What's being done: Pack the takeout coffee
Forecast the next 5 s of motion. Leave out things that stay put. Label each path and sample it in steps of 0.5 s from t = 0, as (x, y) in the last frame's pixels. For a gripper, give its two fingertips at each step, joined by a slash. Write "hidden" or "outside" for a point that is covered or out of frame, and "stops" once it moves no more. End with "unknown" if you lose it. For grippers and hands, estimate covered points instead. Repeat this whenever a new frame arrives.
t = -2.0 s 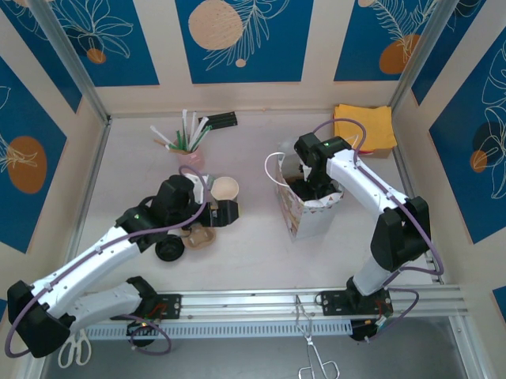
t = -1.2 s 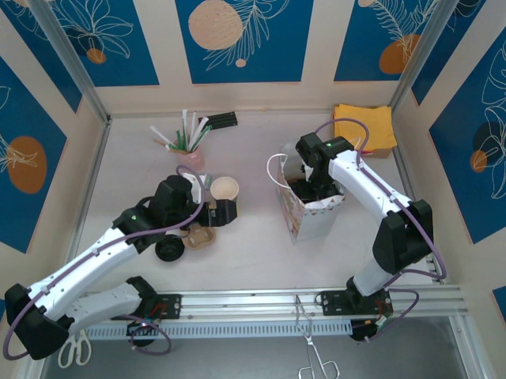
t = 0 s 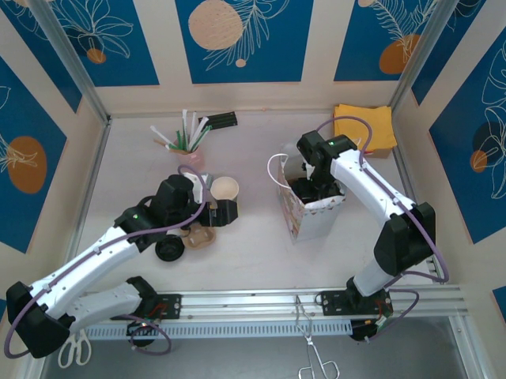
green wrapped straw: (181, 148) (181, 148) (181, 148) (181, 148) (181, 148) hidden hidden hidden (181, 146) (179, 141) (175, 125)
robot's left gripper: (213, 209)/(237, 209) (214, 208)/(237, 208) (214, 208)/(237, 208) (212, 207)/(237, 207) (204, 190)/(232, 190) (196, 165)/(226, 165) (174, 144)/(190, 143) (176, 134)/(186, 134) (179, 132)/(179, 132) (174, 122)/(174, 122) (160, 107)/(160, 107)
robot's right gripper: (299, 205)/(326, 204) (301, 204)/(326, 202) (302, 195)/(322, 195) (302, 179)/(321, 179) (306, 163)/(333, 164) (298, 155)/(329, 157) (290, 152)/(319, 154) (285, 145)/(313, 146) stops

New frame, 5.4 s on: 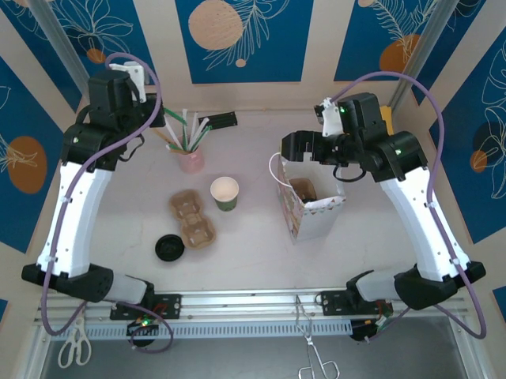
green wrapped straw: (171, 113) (232, 110) (289, 126) hidden hidden (296, 191) stops
robot's left gripper: (157, 100)/(157, 100) (206, 96)/(206, 96) (272, 109)/(272, 109) (301, 134)/(301, 134) (306, 145)/(314, 152) (294, 126)/(316, 142) (238, 119)/(273, 137) (225, 146)/(258, 159) (211, 153)/(245, 163) (204, 157)/(239, 164) (204, 159)/(239, 165)
robot's right gripper: (285, 148)/(314, 149) (310, 159)/(340, 163) (336, 165)/(368, 174) (351, 168)/(383, 180) (351, 167)/(382, 180) (354, 148)/(384, 163) (364, 108)/(391, 127) (357, 110)/(374, 121) (348, 122)/(365, 131) (349, 135)/(360, 142) (355, 134)/(359, 136)

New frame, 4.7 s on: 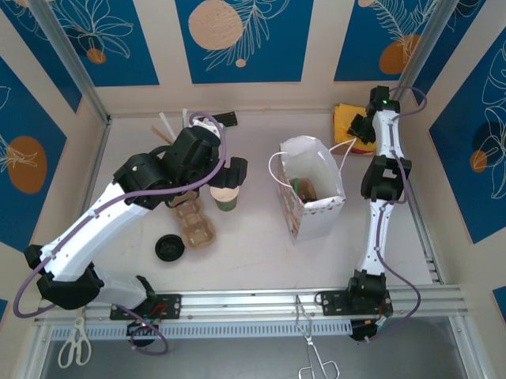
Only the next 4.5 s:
yellow napkin: (364, 127) (364, 122) (366, 115) (364, 106) (344, 102) (314, 129) (303, 159) (307, 168) (310, 176) (307, 176)
robot's left gripper: (204, 158)/(239, 164) (204, 161)/(239, 167) (203, 163)/(237, 169) (207, 160)/(240, 167) (211, 161)/(244, 169) (202, 162)/(235, 169) (187, 159)/(221, 165) (187, 161)/(221, 167) stops
robot's right gripper: (351, 136)/(358, 140) (360, 127)/(362, 127) (365, 112)/(365, 112) (368, 99)/(368, 100) (356, 97)/(356, 98) (321, 122)/(321, 122) (312, 153)/(312, 153) (316, 162)/(316, 163) (320, 171)/(324, 173) (317, 165)/(329, 172)

